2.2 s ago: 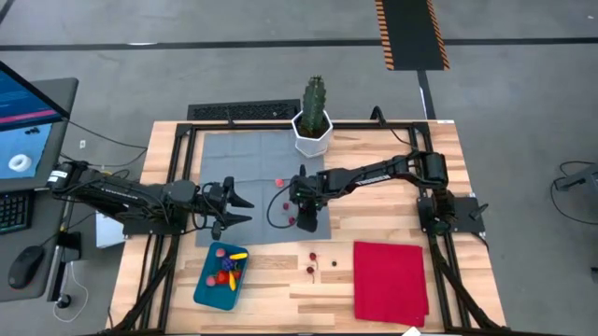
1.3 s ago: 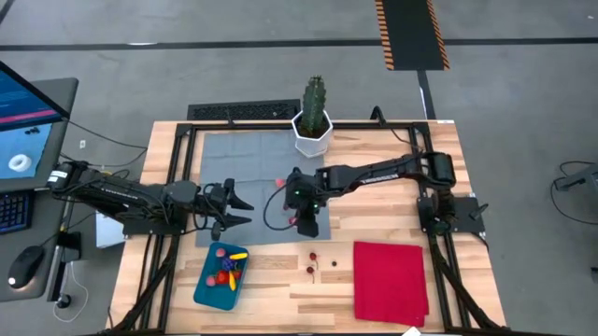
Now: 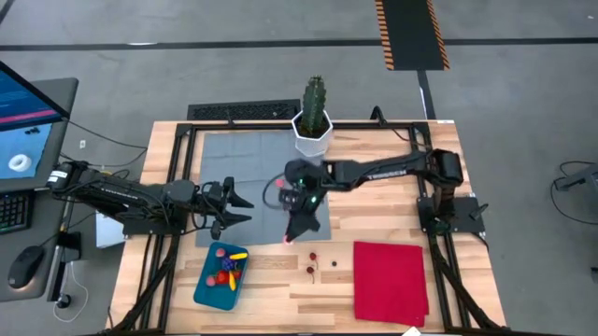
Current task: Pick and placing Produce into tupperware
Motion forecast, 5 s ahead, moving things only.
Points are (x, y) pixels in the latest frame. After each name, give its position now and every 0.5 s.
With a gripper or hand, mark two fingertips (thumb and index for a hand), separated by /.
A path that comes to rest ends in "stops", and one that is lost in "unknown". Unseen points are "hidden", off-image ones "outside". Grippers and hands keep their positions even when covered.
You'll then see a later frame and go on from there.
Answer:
pink toy fruit: (288, 240) (267, 249) (245, 258) (238, 269) (235, 281) stops
robot's left gripper: (254, 207)/(252, 217) (249, 208)/(245, 219) (217, 220)/(208, 231) (218, 222)/(210, 230) (219, 220)/(210, 229) (219, 220)/(211, 229) (221, 215)/(213, 225) (223, 210)/(216, 220) (228, 193)/(225, 201) (249, 191)/(250, 198) (271, 177)/(273, 186)
robot's right gripper: (288, 241)/(287, 238) (264, 240)/(263, 231) (249, 256)/(248, 247) (233, 270)/(232, 261) (229, 275)/(227, 257) (238, 258)/(235, 236) (270, 245)/(263, 219) (331, 224)/(327, 197) (357, 240)/(349, 215) (365, 248)/(355, 226) (369, 238)/(358, 219)

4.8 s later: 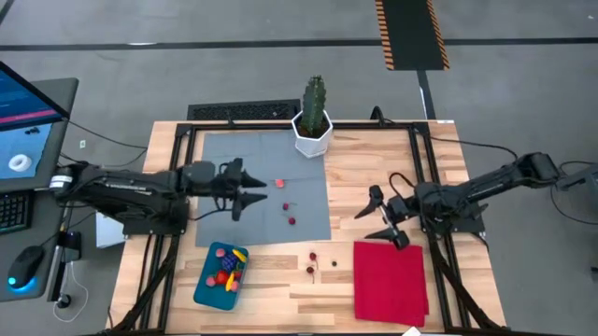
pink toy fruit: (279, 183) hidden hidden hidden hidden hidden hidden hidden hidden hidden (250, 227)
robot's left gripper: (267, 185)/(268, 195) (277, 170)/(281, 178) (280, 169)/(285, 176) (276, 171)/(281, 179) (275, 177)/(280, 185) (277, 180)/(281, 188) (279, 181)/(280, 185) (278, 188)/(279, 194) (286, 211)/(285, 217) (279, 218)/(278, 222) (250, 231)/(252, 237)
robot's right gripper: (364, 237)/(354, 217) (367, 237)/(357, 218) (369, 244)/(358, 226) stops

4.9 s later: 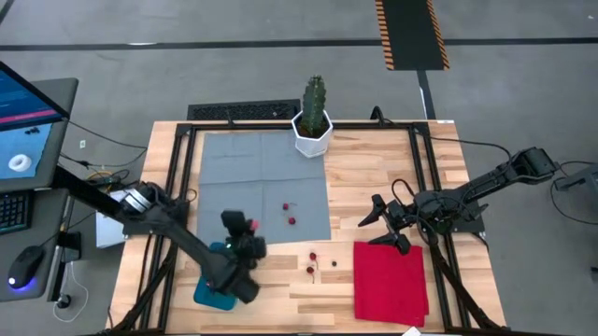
pink toy fruit: (253, 225) (240, 231) (226, 238) (213, 245) (214, 256) (214, 267) stops
robot's left gripper: (251, 220)/(252, 226) (233, 237)/(236, 244) (215, 206)/(217, 212) (215, 242)/(215, 247) (214, 255)/(216, 260) (226, 240)/(227, 251) (228, 238)/(227, 252) (240, 224)/(234, 239) (238, 217)/(231, 231) (240, 198)/(238, 213) (242, 191)/(241, 205)
robot's right gripper: (367, 243)/(358, 225) (367, 242)/(358, 225) (367, 240)/(358, 222) (367, 240)/(358, 223) (367, 241)/(358, 224) (366, 239)/(357, 222) (367, 240)/(358, 223) (364, 235)/(356, 217) (363, 238)/(354, 219) (331, 247)/(329, 229) (305, 239)/(311, 225)

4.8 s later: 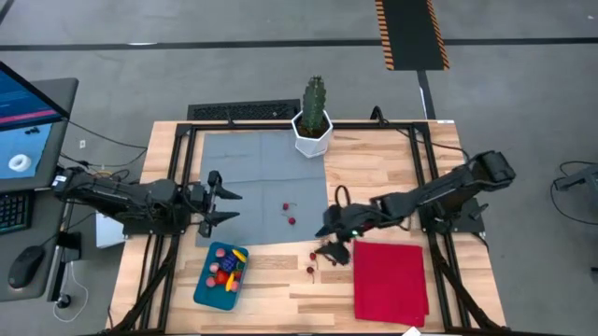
robot's left gripper: (242, 198)/(240, 213) (241, 190)/(240, 203) (242, 191)/(241, 204) (242, 189)/(242, 202) stops
robot's right gripper: (315, 252)/(316, 235) (290, 227)/(298, 215) (282, 232)/(289, 219) (295, 228)/(302, 212) (291, 222)/(299, 206) (291, 223)/(299, 208) (290, 223)/(299, 209) (287, 227)/(295, 212) stops

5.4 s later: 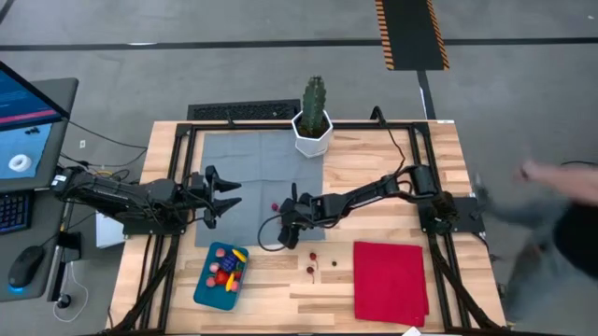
dark red cherry: hidden hidden hidden (307, 227) hidden hidden hidden hidden (237, 273) stops
human hand: (522, 168)/(518, 176) (451, 99)/(457, 105) outside outside outside outside outside outside outside outside outside
robot's right gripper: (282, 231)/(289, 218) (290, 226)/(293, 221) (291, 226)/(294, 221) (303, 220)/(306, 214) (314, 243)/(318, 239) (285, 259)/(288, 256) (252, 273)/(252, 268) (230, 275)/(231, 266) (234, 269)/(234, 252) (272, 249)/(271, 228) (339, 249)/(335, 228)

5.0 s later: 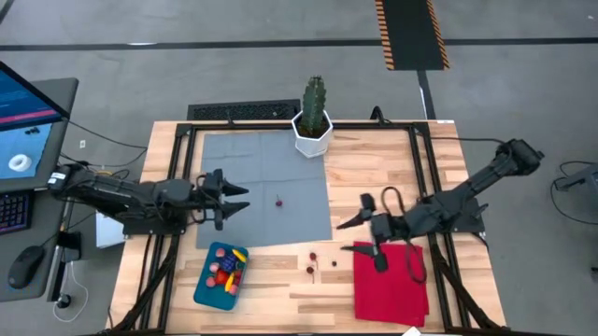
robot's left gripper: (248, 191)/(249, 203) (276, 195)/(276, 205) (274, 190)/(279, 198) (275, 195)/(280, 205) (273, 196)/(279, 205) (276, 204)/(282, 212) (276, 202)/(282, 211) (276, 195)/(284, 203) (275, 198)/(284, 204) stops
robot's right gripper: (339, 249)/(335, 228) (364, 250)/(358, 231) stops

